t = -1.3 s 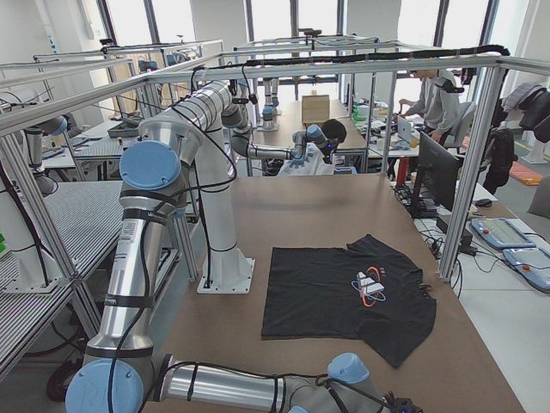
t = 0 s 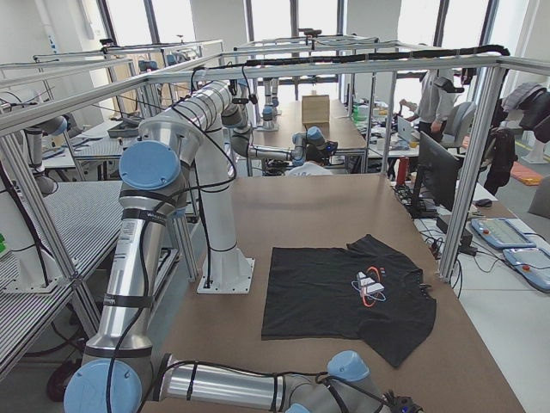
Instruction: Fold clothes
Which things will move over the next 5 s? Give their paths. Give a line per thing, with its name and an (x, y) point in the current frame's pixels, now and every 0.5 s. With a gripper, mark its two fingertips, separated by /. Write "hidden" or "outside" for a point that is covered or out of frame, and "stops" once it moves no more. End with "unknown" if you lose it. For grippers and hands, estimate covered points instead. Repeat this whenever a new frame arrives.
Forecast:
left gripper: outside outside outside (382, 387)/(389, 386) (386, 381)/(393, 380) (391, 374)/(397, 374) (393, 363)/(397, 362) (393, 350)/(396, 349) (388, 334)/(390, 333) (382, 318)/(385, 317) (377, 301)/(379, 301)

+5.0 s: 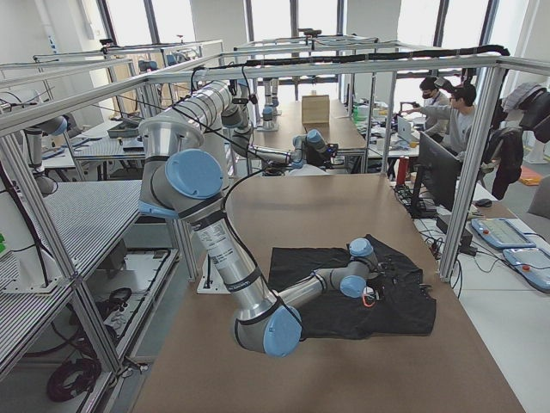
left gripper: (376, 300)/(379, 299) (372, 302)/(375, 301) (367, 303)/(372, 302) (362, 304)/(368, 304) (361, 307)/(368, 306) (361, 308)/(369, 308) (361, 309)/(370, 311) stops
right gripper: (327, 169)/(333, 168) (338, 189)/(344, 189) (350, 210)/(355, 210) (362, 231)/(366, 231) (364, 236)/(368, 235) (364, 239)/(367, 238) (364, 243)/(367, 242) (364, 246)/(366, 245) (366, 252)/(369, 251) (368, 257)/(372, 256) (371, 263)/(375, 262)

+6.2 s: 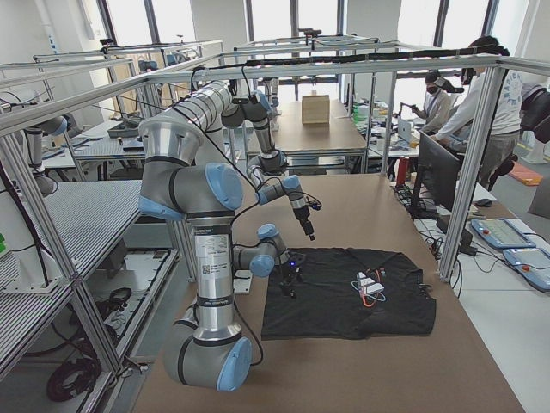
left gripper: (285, 295)/(295, 298) (273, 311)/(281, 308) (261, 326)/(268, 319) (254, 336)/(260, 326) (256, 334)/(263, 326) (259, 333)/(265, 325) (261, 332)/(266, 326) (262, 334)/(266, 328) (262, 336)/(266, 331) (262, 334)/(265, 331) (262, 329)/(265, 328)
right gripper: (310, 240)/(315, 239) (307, 240)/(311, 239) (303, 239)/(307, 238) (300, 239)/(305, 238) (299, 240)/(304, 238) (298, 240)/(302, 238) (297, 240)/(301, 239) (293, 241)/(298, 240) (290, 242)/(294, 241) (288, 243)/(292, 241) (280, 244)/(284, 243)

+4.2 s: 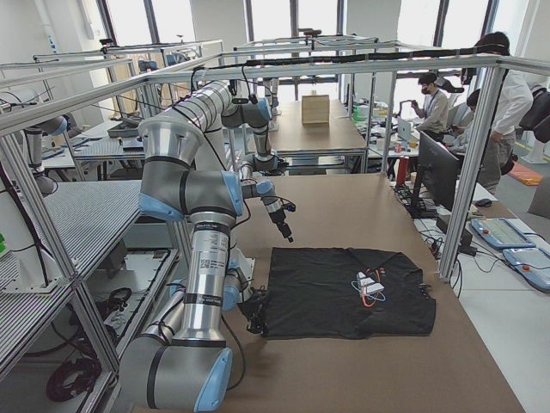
black printed T-shirt: (348, 293) (348, 292) (348, 292) (348, 292) (348, 292) (348, 292) (351, 291) (356, 291) (367, 290) (379, 288) (382, 289)
left gripper: (262, 337)/(266, 332) (262, 332)/(265, 330) (262, 328)/(265, 326) (262, 327)/(265, 325) (262, 327)/(265, 325) (262, 327)/(265, 325) (276, 314)/(279, 313) (296, 296)/(299, 295) (335, 299)/(338, 299) (378, 308)/(382, 307) (394, 314)/(398, 313)
right gripper: (289, 243)/(293, 241) (287, 243)/(291, 241) (275, 246)/(279, 244) (273, 247)/(277, 245) (272, 248)/(276, 246) (272, 248)/(274, 247) (282, 237)/(285, 236) (297, 222)/(300, 221) (327, 220)/(329, 219) (360, 221)/(362, 220) (374, 227)/(377, 226)

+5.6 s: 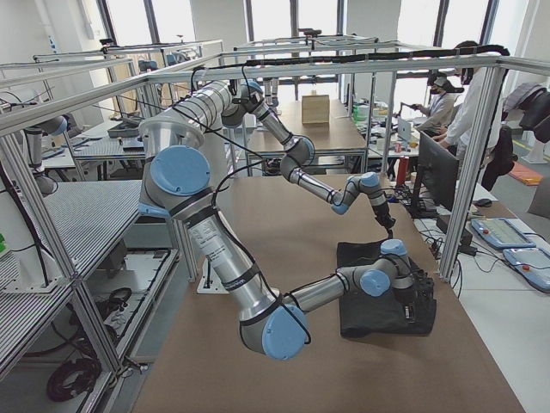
black printed T-shirt: (384, 290) (384, 292) (384, 293) (384, 293) (384, 293) (384, 293) (379, 294) (358, 294) (337, 295) (321, 295) (310, 296)
left gripper: (410, 322)/(413, 321) (408, 320)/(415, 320) (400, 319)/(409, 321) (387, 318)/(397, 325) (372, 326)/(380, 330) (357, 335)/(363, 336) (340, 336)/(344, 335) (316, 311)/(319, 310) (292, 287)/(294, 285) (276, 277)/(279, 275) (268, 278)/(273, 275)
right gripper: (389, 236)/(393, 235) (389, 236)/(393, 235) (387, 234)/(394, 235) (384, 230)/(396, 233) (383, 230)/(396, 233) (383, 230)/(396, 234) (383, 231)/(396, 234) (383, 231)/(396, 235) (383, 232)/(396, 235) (378, 234)/(392, 237) (368, 237)/(382, 239)

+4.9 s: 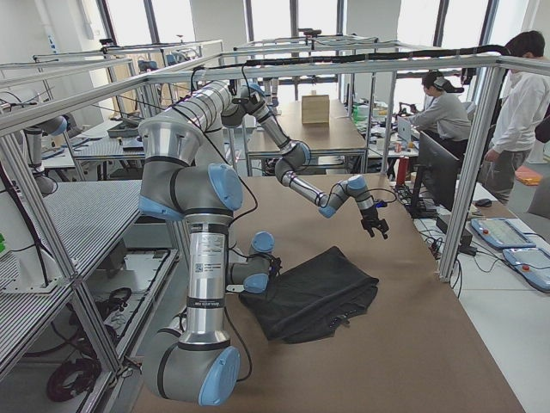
black printed T-shirt: (310, 296) (310, 296) (310, 296) (310, 296) (310, 296) (313, 295) (325, 291) (338, 286) (349, 282) stops
left gripper: (267, 278)/(272, 275) (272, 278)/(277, 276) (277, 279)/(281, 276) (278, 279)/(282, 276) (278, 280)/(281, 277) (278, 282)/(281, 279) (278, 288)/(282, 285) (279, 294)/(282, 291) (280, 298)/(283, 296) (283, 287)/(290, 284) (284, 281)/(294, 277)
right gripper: (372, 237)/(386, 238) (350, 241)/(362, 242) (328, 246)/(337, 245) (328, 251)/(336, 248) (331, 251)/(336, 249) (337, 250)/(341, 249) (359, 248)/(363, 247) (381, 246)/(385, 245) (400, 243)/(405, 243) (390, 238)/(401, 240) (384, 235)/(398, 238)

